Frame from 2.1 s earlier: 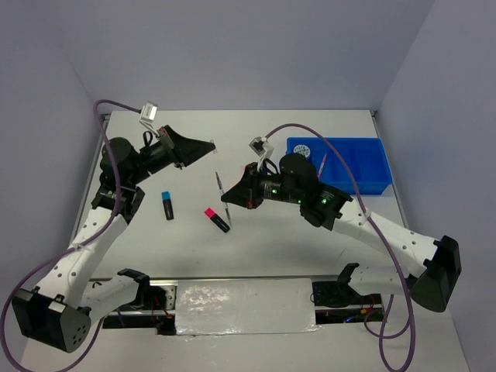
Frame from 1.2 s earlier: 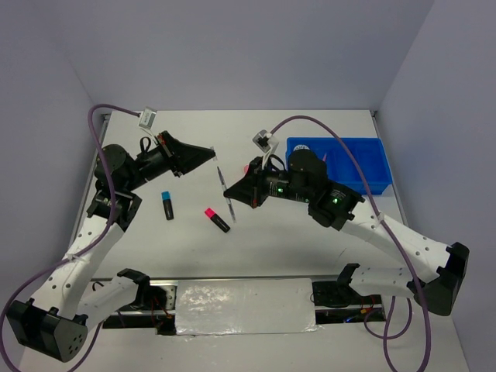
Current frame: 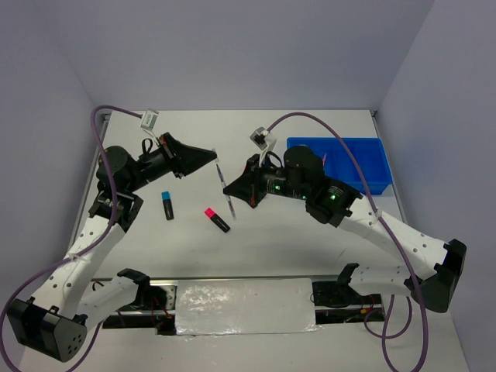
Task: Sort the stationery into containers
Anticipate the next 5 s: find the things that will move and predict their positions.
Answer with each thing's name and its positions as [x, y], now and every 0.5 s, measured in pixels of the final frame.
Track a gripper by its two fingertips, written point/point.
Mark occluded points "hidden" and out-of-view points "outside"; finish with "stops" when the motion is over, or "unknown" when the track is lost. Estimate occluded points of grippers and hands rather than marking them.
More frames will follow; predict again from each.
clear pen: [226, 191] [226, 189] [223, 182] [223, 173] [220, 166] [220, 161] [219, 159] [222, 173] [224, 180] [225, 180] [221, 177]
clear pen cap: [215, 156] [215, 156] [215, 155] [215, 148] [213, 141] [213, 135] [212, 132] [221, 147] [225, 155] hidden hidden
robot's left gripper: [215, 154]/[215, 154] [215, 154]/[215, 154] [216, 154]/[216, 154] [215, 148]/[215, 148] [213, 140]/[216, 142] [220, 149]/[222, 151] [221, 148]/[221, 148] [226, 163]/[227, 164] [228, 173]/[229, 174] [229, 169]/[229, 171] [228, 168]/[228, 169]
robot's right gripper: [225, 188]/[225, 188] [224, 187]/[224, 187] [224, 180]/[224, 180] [222, 168]/[222, 168] [219, 163]/[219, 163] [219, 158]/[219, 158] [217, 156]/[217, 156] [232, 142]/[241, 133] [217, 144]/[224, 136] [216, 151]/[217, 150] [218, 155]/[218, 154]

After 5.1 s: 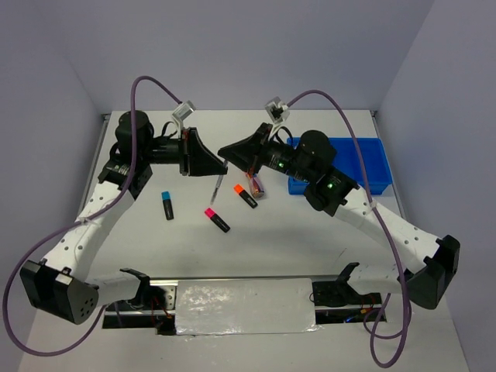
clear pen: [220, 177] [215, 170] [212, 164] [244, 161] [278, 157] [310, 161] [325, 165] hidden [317, 163] stops
clear pen cap: hidden [229, 148] [219, 139] [248, 137] [279, 136] hidden hidden hidden [318, 155] stops
robot's left gripper: [226, 166]/[226, 167] [224, 159]/[223, 161] [218, 151]/[219, 152] [217, 147]/[218, 148] [189, 124]/[207, 116] [176, 175]/[198, 166] [172, 187]/[195, 180] [158, 196]/[183, 188] [129, 207]/[155, 194] [118, 214]/[144, 201] [126, 214]/[152, 200]
robot's right gripper: [218, 155]/[219, 154] [214, 155]/[220, 150] [220, 177]/[229, 169] [205, 166]/[211, 161] [261, 159]/[262, 159] [324, 159]/[325, 159] [323, 161]/[326, 161] [310, 157]/[328, 158] [214, 194]/[229, 185] [207, 225]/[220, 214] [214, 222]/[218, 219]

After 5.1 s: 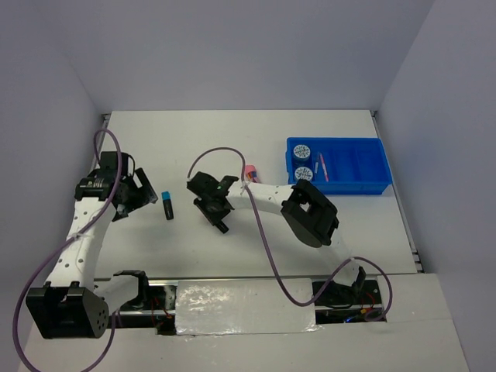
pink-capped highlighter: [216, 221] [307, 140] [342, 155] [346, 168] stops
blue-capped highlighter: [167, 205] [167, 205] [167, 205] [167, 205] [167, 205] [170, 203] [221, 178] [239, 175] [310, 142] [344, 152] [342, 164]
robot's left gripper: [127, 214]/[152, 201] [133, 213]/[158, 201] [135, 214]/[160, 203] [138, 209]/[162, 198] [156, 213]/[174, 206] [168, 209]/[175, 207] [223, 183]/[226, 183] [238, 180]/[241, 181] [211, 178]/[232, 175] [196, 193]/[220, 190] [211, 190]/[235, 185]
robot's right gripper: [214, 223]/[219, 218] [304, 131]/[311, 131] [342, 153]/[349, 152] [335, 155]/[360, 156] [297, 144]/[324, 143] [278, 145]/[300, 144] [239, 167]/[255, 170] [233, 160]/[235, 160] [328, 128]/[335, 130] [353, 141]/[360, 141] [339, 133]/[364, 137]

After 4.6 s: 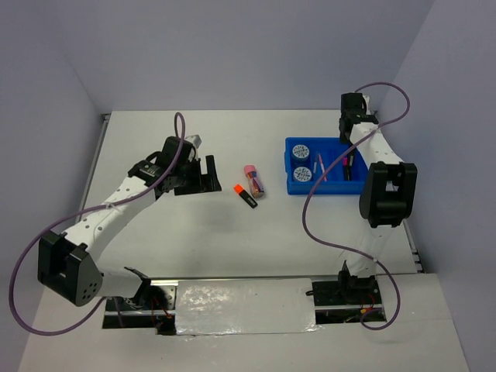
blue-capped highlighter: [352, 154] [339, 167] stops
orange-capped highlighter: [246, 196] [246, 196] [246, 196] [239, 202] [232, 212] [238, 217] [249, 202] [294, 171] [341, 150] [342, 167] [342, 167]
robot's left gripper: [196, 191]/[220, 188] [218, 191]/[242, 185] [226, 198]/[245, 189] [230, 201]/[246, 193] [227, 220]/[233, 218] [236, 218]/[242, 219] [248, 201]/[253, 202] [235, 187]/[255, 188] [230, 181]/[254, 183] [237, 177]/[261, 172] [242, 192]/[260, 188]
robot's right gripper: [350, 143]/[359, 144] [336, 131]/[362, 136] [306, 140]/[332, 144] [284, 148]/[309, 147] [277, 158]/[299, 159] [246, 185]/[264, 190] [240, 191]/[250, 194] [288, 148]/[292, 149] [348, 147]/[352, 147] [337, 148]/[361, 153] [318, 131]/[343, 137]

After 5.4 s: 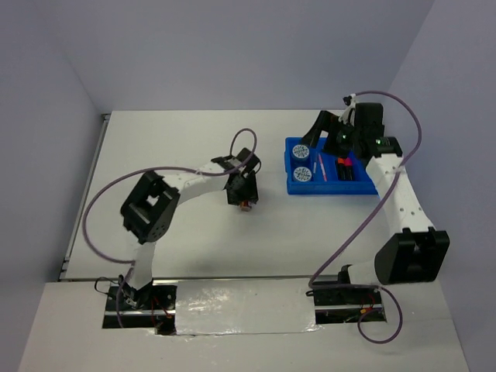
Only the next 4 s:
clear tube with pink lid: [244, 195] [272, 171] [308, 151] [351, 147] [368, 152] [369, 163] stops
robot's left gripper: [241, 204]/[255, 202] [270, 182]/[277, 186] [248, 174]/[266, 174] [196, 201]/[220, 200] [200, 207]/[223, 209] [195, 198]/[218, 200] [156, 153]/[185, 150] [106, 193]/[138, 184] [81, 231]/[113, 219]
robot's right gripper: [301, 142]/[321, 150] [258, 159]/[269, 163] [272, 146]/[280, 148] [357, 139]/[370, 140] [370, 145]/[382, 145] [360, 146]/[386, 146] [360, 119]/[393, 125] [355, 200]/[387, 204] [360, 233]/[393, 234]

